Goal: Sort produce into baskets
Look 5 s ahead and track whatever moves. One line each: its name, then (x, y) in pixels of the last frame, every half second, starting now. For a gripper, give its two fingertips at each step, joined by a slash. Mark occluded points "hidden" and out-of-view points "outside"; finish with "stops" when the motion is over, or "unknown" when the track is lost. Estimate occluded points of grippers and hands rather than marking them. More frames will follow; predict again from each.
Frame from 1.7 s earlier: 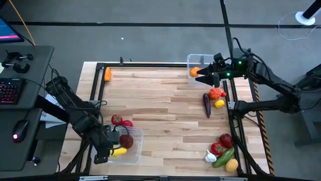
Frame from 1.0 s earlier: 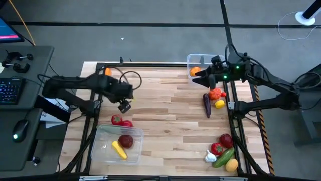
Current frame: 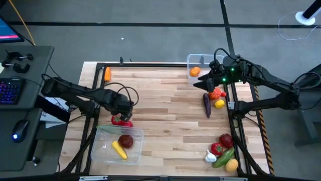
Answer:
red tomato with green stem: (117, 120) (116, 120) (116, 120) (114, 118) (113, 117) (114, 116) (131, 115) (132, 136) (129, 151) (130, 151) (131, 153)
robot's left gripper: (115, 111)/(124, 116) (113, 109)/(124, 115) (108, 113)/(120, 118) (107, 115)/(119, 118) (107, 115)/(119, 117) (110, 114)/(119, 116) (130, 94)/(137, 97) (132, 146)/(135, 153) (128, 143)/(132, 151) (129, 143)/(130, 155) (124, 141)/(124, 154)

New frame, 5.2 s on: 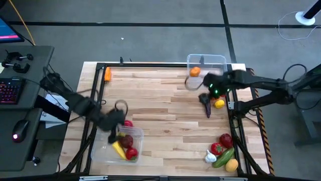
purple eggplant: (207, 105) (207, 105) (206, 102) (203, 84) (201, 69) (203, 68) (198, 74) (200, 78) (202, 82) stops
robot's left gripper: (125, 124)/(127, 137) (139, 79)/(147, 88) (140, 67)/(150, 71) (138, 61)/(148, 64) (131, 53)/(140, 58) (132, 61)/(140, 68) stops
robot's right gripper: (200, 102)/(209, 96) (201, 106)/(212, 104) (201, 103)/(212, 101) (199, 105)/(203, 104) (201, 63)/(206, 62) (201, 62)/(206, 58) (207, 71)/(215, 64) (213, 99)/(222, 94) (219, 107)/(224, 99) (220, 108)/(222, 99) (221, 112)/(222, 105)

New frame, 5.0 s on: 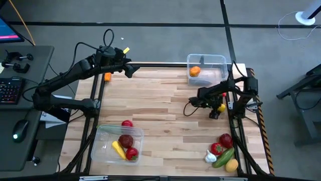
yellow lemon: (221, 107) (191, 115) (161, 124) (131, 132) (133, 136) (136, 140) stops
robot's left gripper: (131, 60)/(139, 66) (133, 62)/(140, 69) (128, 57)/(128, 67) (117, 52)/(116, 63) (118, 53)/(116, 62) (125, 54)/(126, 62) (132, 67)/(139, 73) (110, 78)/(122, 79) (103, 78)/(115, 77) (103, 81)/(114, 79) (107, 81)/(115, 79)
robot's right gripper: (221, 112)/(222, 105) (190, 106)/(191, 101) (152, 114)/(151, 107) (130, 138)/(129, 130) (131, 144)/(129, 133) (140, 130)/(140, 117) (164, 96)/(166, 84) (175, 71)/(178, 60) (181, 64)/(184, 54) (189, 62)/(194, 52) (201, 60)/(208, 50)

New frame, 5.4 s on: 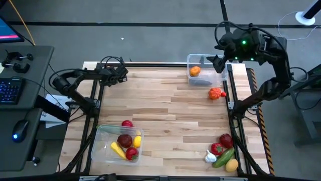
orange carrot: hidden hidden hidden (131, 81) (136, 114) (117, 154) (120, 146) (122, 140) (121, 142) (127, 143) (144, 125)
robot's left gripper: (109, 81)/(117, 79) (109, 80)/(116, 76) (115, 80)/(117, 80) (138, 85)/(139, 86) (128, 119)/(126, 119) (105, 156)/(105, 156) (109, 145)/(109, 146) (114, 141)/(113, 142) (112, 138)/(111, 141) (118, 143)/(118, 147) (132, 128)/(133, 131)
robot's right gripper: (207, 58)/(214, 48) (206, 59)/(213, 49) (206, 59)/(213, 50) (206, 57)/(214, 47) (204, 56)/(212, 46) (199, 64)/(204, 53) (197, 80)/(203, 69) (196, 102)/(202, 91) (212, 105)/(218, 97) (216, 101)/(222, 93) (214, 100)/(220, 92)

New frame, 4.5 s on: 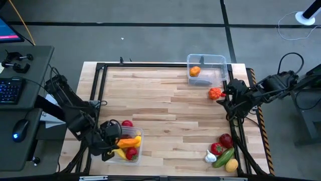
orange carrot: (127, 143) (144, 125) (151, 120) (156, 120) (161, 112) (196, 72) (201, 71) (207, 73) stops
robot's left gripper: (118, 143)/(118, 147) (132, 128)/(133, 131) (150, 111)/(151, 114) (148, 119)/(148, 122) (153, 110)/(154, 114) (187, 74)/(189, 78) (199, 58)/(201, 63) (178, 66)/(180, 72) (156, 85)/(158, 91) (128, 106)/(129, 111) (128, 107)/(129, 112)
robot's right gripper: (216, 101)/(222, 93) (214, 100)/(220, 92) (209, 97)/(215, 90) (205, 102)/(212, 95) (203, 100)/(208, 94) (202, 92)/(209, 87) (204, 86)/(211, 80) (205, 83)/(213, 76) (195, 89)/(203, 82) (182, 93)/(191, 88) (180, 99)/(188, 93)

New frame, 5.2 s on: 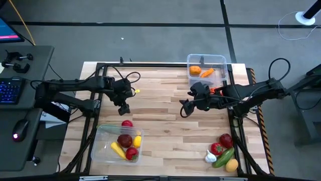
red apple: (127, 125) (127, 125) (127, 125) (127, 125) (127, 125) (130, 122) (133, 118) (137, 114) (107, 136) (107, 139) (108, 140)
robot's left gripper: (127, 107)/(129, 112) (122, 109)/(128, 116) (121, 114)/(128, 121) (122, 118)/(129, 124) (123, 120)/(130, 127) (122, 121)/(129, 129) (134, 114)/(137, 120) (140, 110)/(136, 117) (107, 137)/(105, 142) (106, 134)/(107, 143) (107, 136)/(108, 146)

